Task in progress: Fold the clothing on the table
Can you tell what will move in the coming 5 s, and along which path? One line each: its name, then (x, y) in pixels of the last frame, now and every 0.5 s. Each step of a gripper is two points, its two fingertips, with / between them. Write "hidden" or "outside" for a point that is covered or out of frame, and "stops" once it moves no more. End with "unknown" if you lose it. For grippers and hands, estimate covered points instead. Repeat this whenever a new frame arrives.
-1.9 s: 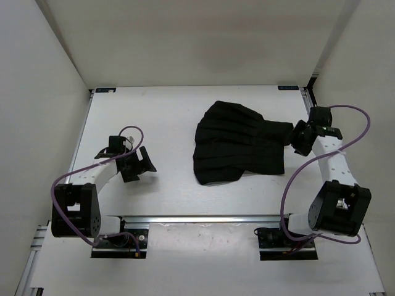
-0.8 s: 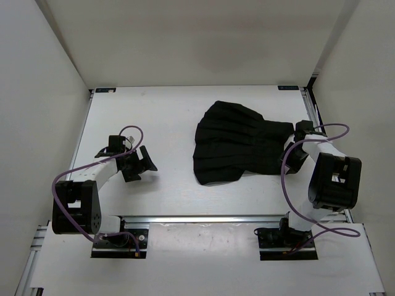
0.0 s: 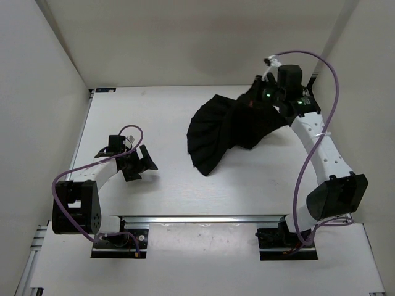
black pleated skirt: (230, 126) (212, 141) (214, 143) (215, 143) (199, 136) stops
robot's left gripper: (141, 177)/(156, 168) (142, 177)/(157, 168) (172, 176)/(185, 169) (189, 175)/(197, 170) (174, 159)/(174, 159) (163, 154)/(175, 145) (159, 174)/(172, 164) (171, 173)/(174, 170) (173, 170)/(173, 170) (170, 169)/(170, 169) (167, 168)/(167, 168)
robot's right gripper: (240, 99)/(240, 99) (207, 140)/(215, 138) (263, 137)/(273, 140) (263, 144)/(272, 147) (261, 147)/(270, 151) (238, 151)/(246, 155) (232, 147)/(240, 149) (242, 147)/(251, 149) (240, 146)/(245, 147) (239, 150)/(240, 150) (245, 154)/(245, 154)

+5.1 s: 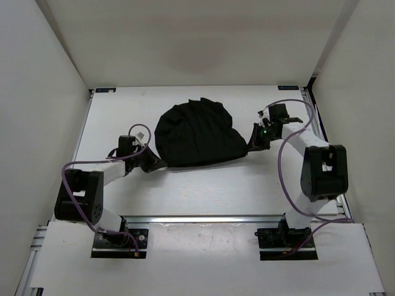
black pleated skirt: (197, 135) (204, 144) (210, 158) (216, 165) (216, 121) (212, 123) (209, 158) (207, 147) (206, 128) (211, 119) (211, 119)
robot's left gripper: (165, 164)/(165, 164) (164, 100)/(164, 100) (168, 121)/(168, 121) (168, 125)/(168, 125) (169, 71)/(169, 71) (172, 158)/(172, 158) (169, 166)/(169, 166) (163, 159)/(163, 159) (151, 127)/(155, 112) (157, 119)/(160, 105) (194, 115)/(194, 115)
robot's right gripper: (247, 150)/(247, 150) (254, 98)/(254, 98) (255, 131)/(255, 131) (259, 128)/(259, 128) (268, 79)/(268, 79) (253, 159)/(253, 159) (252, 179)/(252, 179) (254, 153)/(254, 153) (247, 106)/(248, 108) (253, 102)/(256, 103) (242, 119)/(242, 119)

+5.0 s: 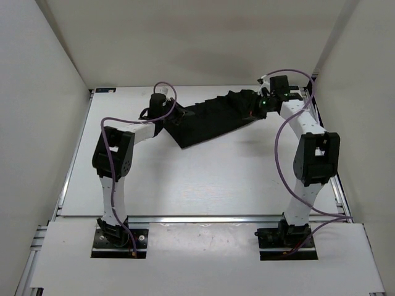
black pleated skirt: (212, 118) (209, 122) (173, 152) (166, 158) (176, 162) (191, 166) (201, 168) (201, 168) stops
robot's left gripper: (194, 114)/(194, 114) (187, 136)/(187, 136) (151, 176)/(151, 176) (146, 183)/(146, 183) (147, 185)/(147, 185) (161, 174)/(161, 174) (163, 168)/(163, 168) stops
robot's right gripper: (242, 117)/(242, 117) (254, 120)/(254, 120) (244, 131)/(247, 131) (206, 131)/(206, 131) (205, 150)/(205, 150) (235, 178)/(236, 178) (222, 138)/(224, 138) (229, 164)/(229, 164) (236, 160)/(239, 161) (247, 166)/(257, 170) (246, 178)/(256, 184)

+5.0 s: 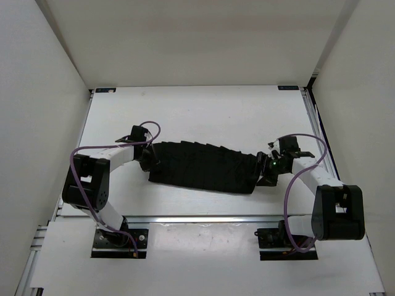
black pleated skirt: (204, 167) (204, 166) (205, 165) (207, 164) (219, 164) (203, 155) (192, 153) (188, 152) (186, 152) (185, 153) (183, 154)
robot's left gripper: (161, 170)/(161, 170) (162, 169)/(162, 169) (163, 169)/(163, 169) (168, 170)/(168, 170) (181, 171)/(181, 171) (182, 170)/(182, 170) (176, 165)/(176, 165) (174, 163)/(174, 163) (160, 152)/(160, 152) (174, 144)/(174, 144) (160, 170)/(160, 170)
robot's right gripper: (246, 178)/(256, 184) (248, 178)/(259, 183) (242, 172)/(250, 176) (250, 173)/(250, 173) (257, 161)/(257, 161) (217, 139)/(217, 139) (190, 141)/(190, 141) (180, 143)/(180, 143) (171, 132)/(176, 140) (199, 126)/(199, 126) (204, 142)/(204, 142)

